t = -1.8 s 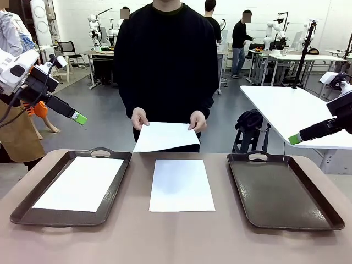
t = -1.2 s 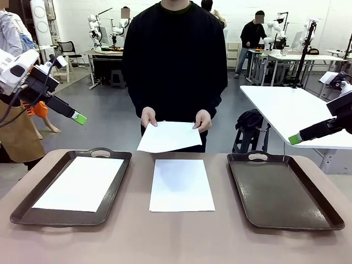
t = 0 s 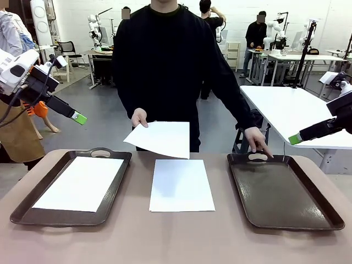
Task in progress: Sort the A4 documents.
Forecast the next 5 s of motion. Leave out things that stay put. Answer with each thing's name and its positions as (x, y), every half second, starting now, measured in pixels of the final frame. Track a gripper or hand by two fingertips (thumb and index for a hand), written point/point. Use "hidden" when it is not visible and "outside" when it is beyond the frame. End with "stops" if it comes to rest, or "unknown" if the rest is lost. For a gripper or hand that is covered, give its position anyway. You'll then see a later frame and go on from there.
white A4 sheet: (163, 137) (166, 136) (168, 134) (168, 132) (168, 131) (169, 130) (171, 131) stops
hand on the left: (147, 127)/(141, 128) (151, 124)/(145, 125) (156, 121)/(149, 122) (156, 120)/(149, 121) (156, 119)/(149, 120) (156, 118)/(150, 120) (158, 119)/(151, 120) stops
robot's right gripper: (308, 137)/(292, 141) (308, 137)/(292, 141) (306, 140)/(290, 143) (270, 160)/(255, 151) (234, 160)/(224, 143) (207, 154)/(201, 134) (191, 150)/(188, 129) (193, 146)/(190, 125) (190, 141)/(187, 123) (187, 138)/(185, 129) (186, 134)/(186, 133)

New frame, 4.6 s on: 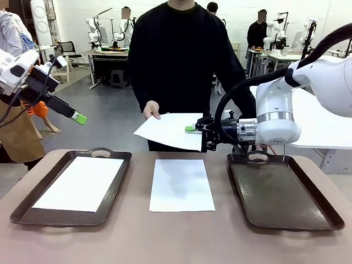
white A4 sheet: (173, 130) (173, 133) (172, 139) (183, 145) (180, 145) (181, 145) (203, 136) (233, 140) (248, 153) (255, 163) (268, 172)
hand on the left: (159, 118)/(152, 120) (160, 119)/(153, 121) (158, 122)/(151, 127) (158, 147)/(157, 150) (144, 150)/(139, 151) stops
robot's right gripper: (187, 137)/(185, 130) (186, 134)/(186, 133) (186, 134)/(186, 134) (186, 134)/(186, 134) (186, 134)/(186, 134) (186, 134)/(186, 134) (205, 125)/(205, 124) (240, 130)/(240, 130) (250, 140)/(250, 140) (260, 151)/(260, 151) (276, 158)/(276, 158)

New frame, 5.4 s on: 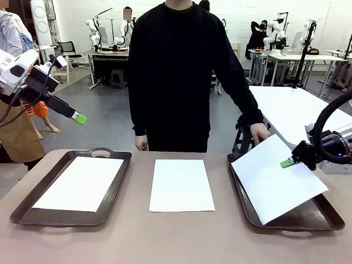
white A4 sheet: (276, 178) (279, 184) (280, 190) (281, 187) (278, 185) (276, 185) (276, 186) (277, 187) stops
hand on the right: (257, 146)/(276, 151) (259, 147)/(277, 152) (259, 147)/(278, 152) (259, 147)/(277, 152) (258, 146)/(276, 151) (257, 145)/(276, 151) (254, 143)/(271, 149) (237, 131)/(242, 133) (216, 140)/(219, 143) (208, 144)/(210, 147) (207, 144)/(210, 147)
robot's right gripper: (283, 167)/(283, 167) (287, 174)/(287, 174) (289, 185)/(288, 185) (291, 182)/(290, 182) (288, 179)/(287, 179) (287, 180)/(285, 179) (293, 183)/(282, 176) (302, 177)/(284, 171) stops

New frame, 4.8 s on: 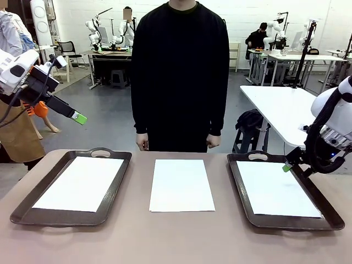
hand on the left: (147, 148)/(142, 150) (146, 148)/(142, 150) (146, 148)/(142, 150) (146, 148)/(142, 150) (146, 149)/(142, 150) (147, 150)/(142, 151) (149, 148)/(144, 150) (154, 145)/(153, 151) (161, 157)/(155, 159) (166, 163)/(155, 165) (165, 163)/(153, 166)
hand on the right: (207, 144)/(210, 147) (207, 144)/(210, 147) (207, 144)/(210, 147) (207, 144)/(210, 147) (208, 145)/(210, 148) (208, 145)/(210, 149) (206, 145)/(209, 149) (201, 142)/(205, 147) (197, 143)/(201, 147) (194, 143)/(198, 146) (195, 142)/(199, 145)
robot's right gripper: (303, 176)/(285, 170) (303, 176)/(285, 170) (300, 152)/(283, 150) (276, 119)/(270, 124) (274, 122)/(273, 128) stops

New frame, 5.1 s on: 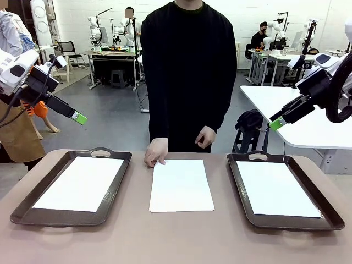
white A4 sheet: (181, 185) (183, 180) (184, 148) (179, 136) (173, 134) (177, 131) (181, 130) (179, 131) (177, 130) stops
hand on the left: (164, 163)/(153, 166) (159, 155)/(157, 159) (163, 137)/(156, 139) (159, 127)/(153, 130) (156, 126)/(150, 129) (158, 123)/(153, 127) (162, 122)/(156, 126) (161, 123)/(155, 127) (159, 122)/(153, 125) (159, 119)/(153, 123) (124, 134)/(110, 141)
hand on the right: (196, 142)/(199, 145) (198, 140)/(201, 142) (200, 132)/(206, 142) (193, 130)/(200, 131) (191, 129)/(199, 131) (195, 127)/(202, 129) (198, 126)/(206, 127) (197, 127)/(205, 128) stops

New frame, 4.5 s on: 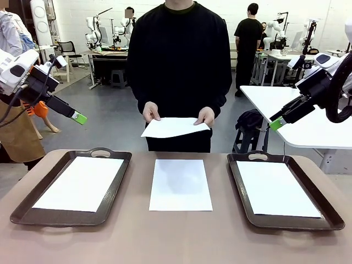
hand on the left: (159, 119)/(153, 123) (124, 134)/(110, 141) (105, 143)/(86, 152) (110, 144)/(92, 153) (112, 143)/(94, 152) (108, 143)/(90, 151) (111, 145)/(93, 153) stops
robot's left gripper: (84, 121)/(79, 117) (84, 121)/(79, 117) (84, 121)/(79, 117) (84, 121)/(79, 117) (84, 121)/(79, 117) (93, 128)/(88, 126) (118, 122)/(111, 129) (142, 124)/(135, 136) (154, 121)/(149, 136) (163, 120)/(158, 137) (169, 121)/(163, 139)

